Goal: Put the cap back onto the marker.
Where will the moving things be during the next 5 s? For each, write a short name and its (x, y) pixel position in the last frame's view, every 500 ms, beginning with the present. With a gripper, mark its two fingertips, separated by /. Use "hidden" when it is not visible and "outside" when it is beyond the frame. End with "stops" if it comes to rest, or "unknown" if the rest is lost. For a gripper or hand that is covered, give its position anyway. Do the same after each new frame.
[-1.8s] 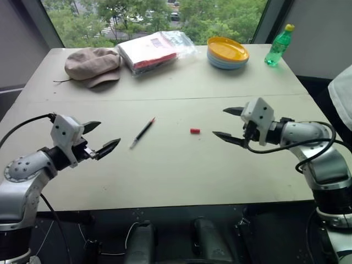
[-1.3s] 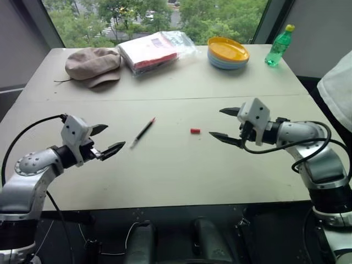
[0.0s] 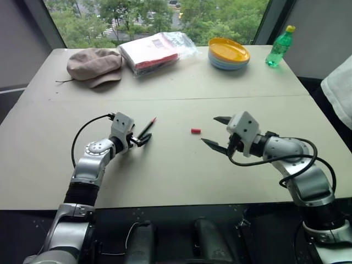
black marker with red tip: (142, 133) (139, 133) (135, 132) (131, 132) (133, 129) (131, 129) (130, 129) (137, 133) (146, 136) stops
small red marker cap: (195, 131) (195, 131) (195, 131) (195, 131) (193, 130) (191, 130) (188, 131) (185, 128) (180, 131) (177, 135) (176, 135)
left gripper: (135, 125)/(152, 134) (133, 127)/(146, 134) (131, 129)/(139, 135) (129, 131)/(131, 135) (130, 129)/(132, 133) (128, 128)/(130, 133) (127, 128)/(129, 133) (133, 132)/(135, 136) (142, 135)/(143, 139) stops
right gripper: (213, 118)/(201, 138) (210, 118)/(199, 137) (206, 119)/(196, 135) (201, 119)/(194, 133) (197, 123)/(190, 137) (194, 125)/(188, 135) (190, 127)/(187, 133) (186, 127)/(185, 131) (182, 128)/(181, 133) (178, 132)/(178, 137) (177, 132)/(177, 137)

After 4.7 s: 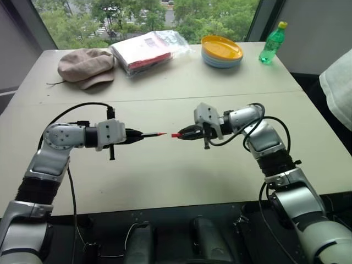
black marker with red tip: (146, 135) (146, 135) (147, 135) (150, 136) (152, 136) (153, 135) (151, 133) (150, 134) (149, 134) (147, 135) (141, 138)
small red marker cap: (177, 135) (176, 134) (175, 134) (171, 134) (169, 135) (171, 134) (168, 133) (167, 133) (166, 134) (163, 133) (156, 133)
left gripper: (144, 134)/(144, 137) (144, 133)/(144, 137) (145, 133)/(145, 137) (147, 134)/(147, 138) (149, 134)/(149, 138) (151, 133)/(151, 137) (148, 130)/(149, 135) (147, 131)/(147, 136) (147, 132)/(147, 136) (143, 134)/(144, 138) (136, 137)/(138, 141)
right gripper: (178, 133)/(178, 137) (177, 131)/(177, 136) (176, 131)/(176, 136) (174, 131)/(173, 137) (173, 132)/(172, 137) (174, 131)/(174, 137) (172, 130)/(171, 135) (169, 130)/(168, 136) (168, 131)/(168, 136) (166, 128)/(166, 140) (162, 122)/(164, 149)

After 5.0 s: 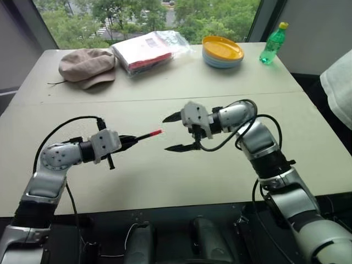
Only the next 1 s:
black marker with red tip: (141, 138) (107, 134) (94, 151)
small red marker cap: (156, 133) (114, 121) (97, 139)
left gripper: (136, 137)/(138, 141) (105, 136)/(109, 139) (90, 155)/(98, 155)
right gripper: (162, 122)/(164, 149) (175, 121)/(170, 146) (184, 103)/(179, 130)

